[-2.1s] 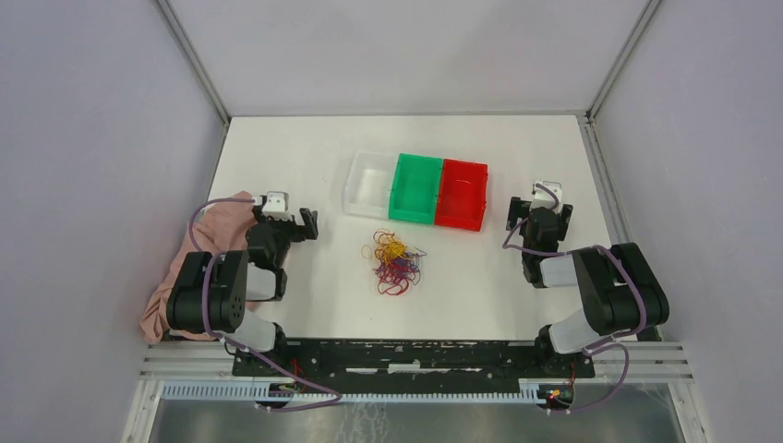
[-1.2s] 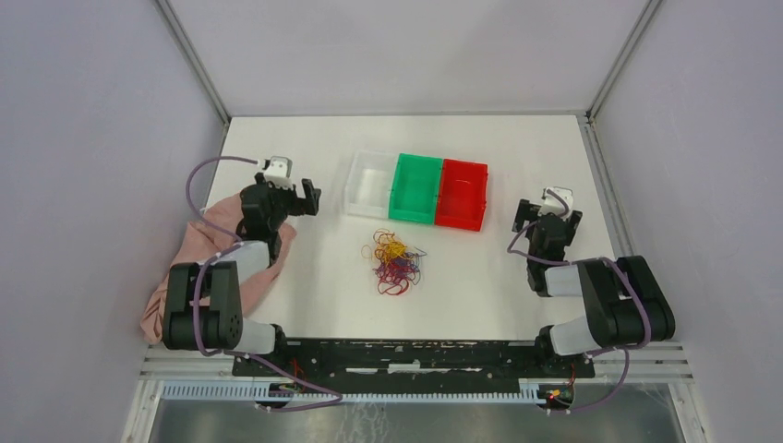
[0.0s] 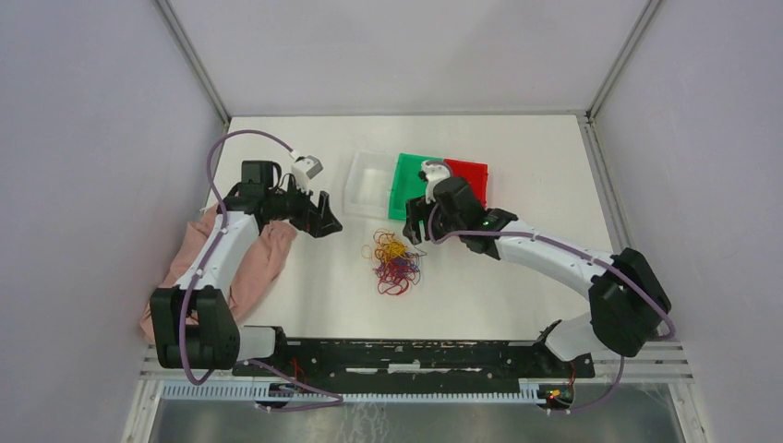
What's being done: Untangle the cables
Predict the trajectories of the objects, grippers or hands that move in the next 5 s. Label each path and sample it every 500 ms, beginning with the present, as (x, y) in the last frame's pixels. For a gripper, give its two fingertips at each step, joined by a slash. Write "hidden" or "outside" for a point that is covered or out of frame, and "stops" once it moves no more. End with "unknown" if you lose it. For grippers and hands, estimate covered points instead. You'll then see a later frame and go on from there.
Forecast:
purple cable: (399, 263) (399, 263) (397, 262) (392, 262) (381, 263) (371, 264) (372, 266) (373, 267) (373, 267) (373, 265) (374, 256)
red cable: (394, 269) (394, 269) (392, 270) (386, 272) (376, 275) (365, 276) (366, 277) (368, 277) stops
yellow cable: (389, 251) (389, 251) (385, 251) (378, 253) (368, 255) stops
purple cable: (399, 266) (399, 266) (396, 266) (391, 267) (381, 268) (371, 268) stops
robot's left gripper: (321, 214)/(341, 227) (326, 217)/(345, 232) (343, 227)/(360, 244) (345, 232)/(358, 247) (351, 242)/(360, 255) (351, 243)/(359, 256) (351, 246)/(357, 264) (347, 238)/(355, 256) (348, 238)/(357, 254) (349, 246)/(353, 252) (343, 236)/(352, 251)
robot's right gripper: (406, 230)/(428, 222) (403, 255)/(413, 250) (399, 253)/(400, 253) (380, 244)/(380, 244) (360, 242)/(361, 242) (361, 253)/(364, 252) (371, 247)/(379, 245) (380, 268)/(393, 265) (383, 263)/(384, 263) (385, 258)/(385, 258) (374, 229)/(374, 229)

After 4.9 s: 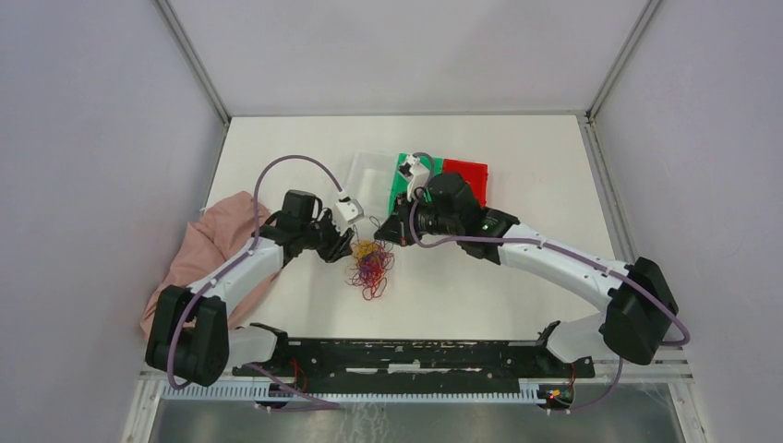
purple cable: (374, 258) (373, 250) (370, 244) (362, 239) (364, 238) (367, 239) (366, 235) (366, 220) (362, 207) (352, 176) (321, 125)
red cable: (372, 274) (378, 273) (374, 273) (365, 275) (365, 275) (367, 274) (358, 277) (356, 274) (360, 277) (365, 279) (374, 264)
yellow cable: (365, 252) (368, 256) (369, 256) (373, 261) (375, 262) (380, 265) (377, 273) (378, 275) (380, 279) (383, 283) (389, 279)
robot's left gripper: (346, 242)/(352, 252) (340, 224)/(347, 249) (354, 236)/(359, 254) (367, 235)/(370, 247) (371, 233)/(371, 233) (367, 221)/(367, 221) (365, 213)/(365, 213) (363, 196)/(363, 196) (358, 178)/(358, 178) (335, 115)/(335, 115) (271, 16)/(271, 16)
robot's right gripper: (376, 235)/(376, 235) (374, 230)/(374, 230) (360, 215)/(360, 215) (354, 205)/(354, 205) (354, 203)/(354, 202) (388, 239)/(402, 223) (362, 254)/(376, 236) (348, 254)/(362, 241) (353, 256)/(367, 245) (370, 266)/(385, 257) (378, 273)/(394, 262)

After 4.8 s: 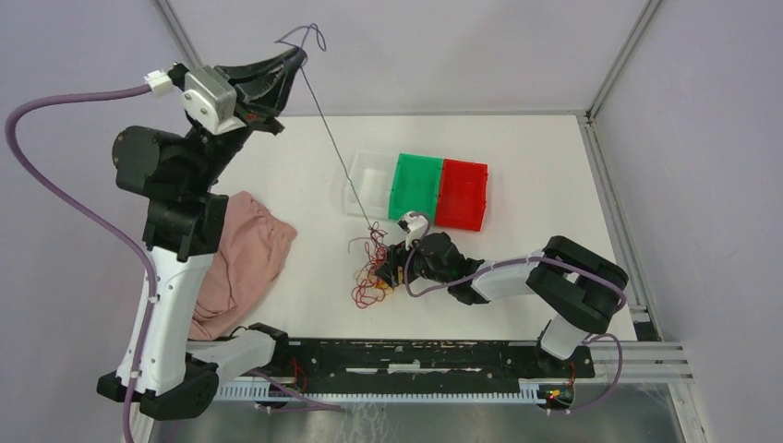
purple cable: (333, 137) (304, 107) (324, 141) (338, 165) (336, 160) (318, 129) (326, 129) (336, 131) (337, 150) (345, 168) (357, 151)
red cable: (371, 270) (378, 253) (374, 267) (372, 277) (372, 271) (375, 265) (374, 270) (373, 276) stops
yellow cable: (385, 281) (394, 275) (395, 275) (396, 275) stops
robot's left gripper: (299, 46)/(299, 46) (262, 18)/(262, 18) (324, 97)/(324, 97) (323, 104)/(323, 104) (302, 86)/(302, 86) (255, 29)/(255, 29) (222, 48)/(222, 48) (261, 37)/(261, 37) (335, 75)/(335, 75) (347, 96)/(347, 96) (352, 76)/(352, 76)
robot's right gripper: (376, 271)/(392, 260) (384, 271)/(403, 257) (366, 244)/(381, 224) (361, 256)/(367, 249) (382, 247)/(382, 247) (390, 240)/(390, 240) (402, 244)/(403, 243) (384, 243)/(399, 230) (344, 194)/(361, 180) (342, 191)/(359, 181) (373, 180)/(392, 175)

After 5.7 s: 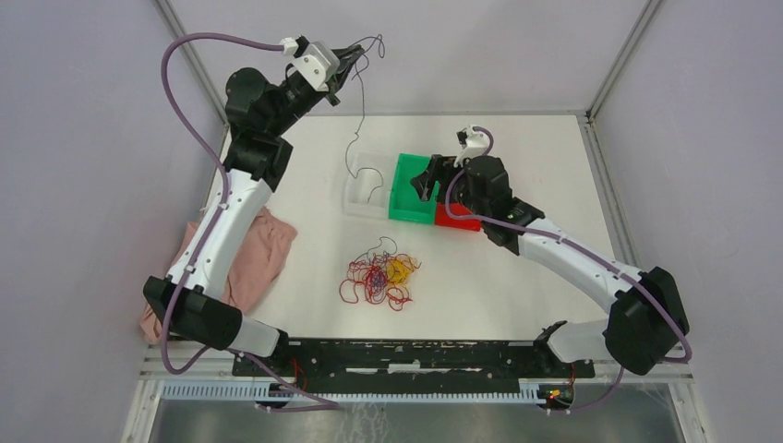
purple cable: (362, 126) (377, 117) (404, 114) (414, 133) (424, 144) (440, 146) (419, 175) (414, 181) stops
robot's left gripper: (362, 47)/(362, 47) (389, 30)/(389, 30) (410, 27)/(410, 27) (435, 67)/(435, 67) (452, 82)/(452, 82) (469, 85)/(469, 85) (431, 131)/(431, 131) (417, 154)/(417, 154) (422, 184)/(422, 184) (416, 160)/(430, 173) (391, 146)/(414, 166)
robot's right gripper: (413, 179)/(438, 177) (428, 176)/(453, 176) (438, 178)/(463, 180) (455, 182)/(481, 185) (466, 184)/(491, 190) (470, 186)/(495, 192) (473, 185)/(497, 192) (474, 185)/(498, 193) (477, 185)/(501, 192) (476, 187)/(500, 194) (458, 199)/(482, 203)

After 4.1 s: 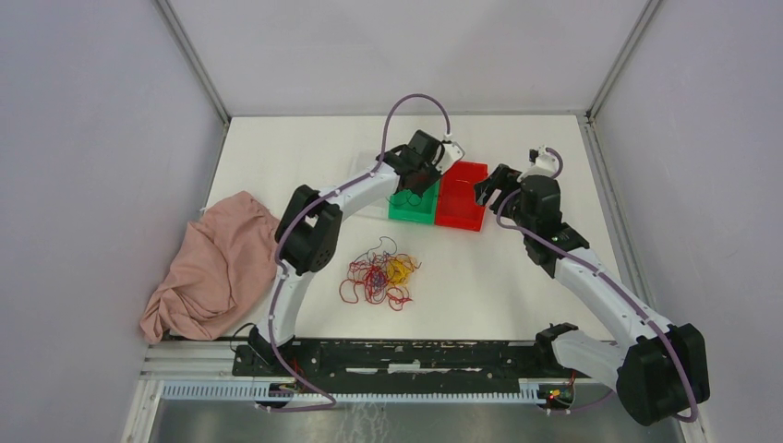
purple cable: (379, 270) (379, 270) (379, 270) (379, 270) (379, 270) (379, 269) (378, 266) (378, 265) (378, 264) (379, 257) (379, 251)
robot's left gripper: (421, 185)/(421, 185) (415, 159)/(430, 173) (383, 144)/(406, 162) (336, 223)/(356, 241) (344, 261)/(354, 278) (356, 265)/(361, 273) (358, 250)/(358, 250) (362, 233)/(362, 233) (366, 226)/(366, 226) (375, 225)/(375, 225) (377, 187)/(377, 187)
robot's right gripper: (477, 185)/(501, 192) (475, 187)/(500, 194) (449, 205)/(473, 208) (397, 259)/(416, 247) (400, 260)/(419, 249) (408, 256)/(424, 248) (405, 255)/(425, 245) (375, 236)/(395, 217) (366, 234)/(386, 216) (365, 214)/(387, 202) (367, 225)/(389, 215)

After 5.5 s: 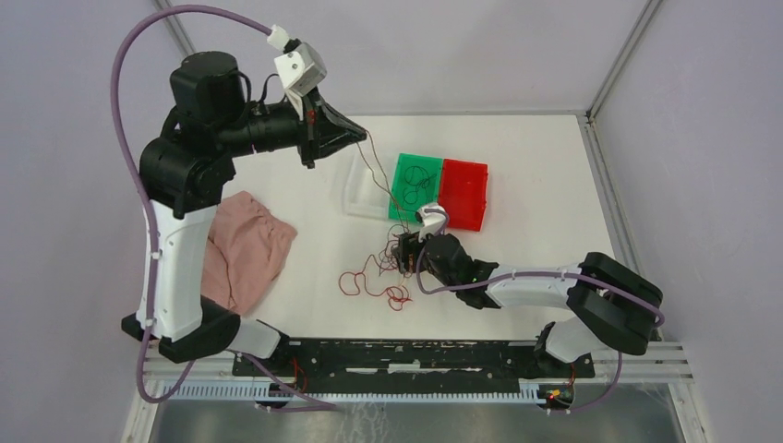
red cable: (385, 256) (391, 265) (392, 265) (393, 266) (393, 266) (393, 266) (390, 262) (386, 256) (379, 239) (371, 218) (363, 198)
robot's left gripper: (366, 133)/(366, 133) (266, 14)/(268, 15) (300, 72)/(327, 96) (360, 199)/(375, 225) (373, 226)/(390, 236) (386, 234)/(389, 235) (392, 191)/(392, 191) (385, 173)/(385, 173) (385, 149)/(385, 149) (370, 105)/(370, 105) (311, 18)/(311, 18)
robot's right gripper: (394, 249)/(415, 241) (407, 259)/(429, 253) (411, 257)/(435, 250) (424, 250)/(451, 243) (430, 245)/(457, 239) (430, 243)/(457, 236) (415, 229)/(444, 221) (388, 217)/(415, 204) (373, 215)/(396, 203) (368, 220)/(387, 211) (384, 237)/(399, 232)

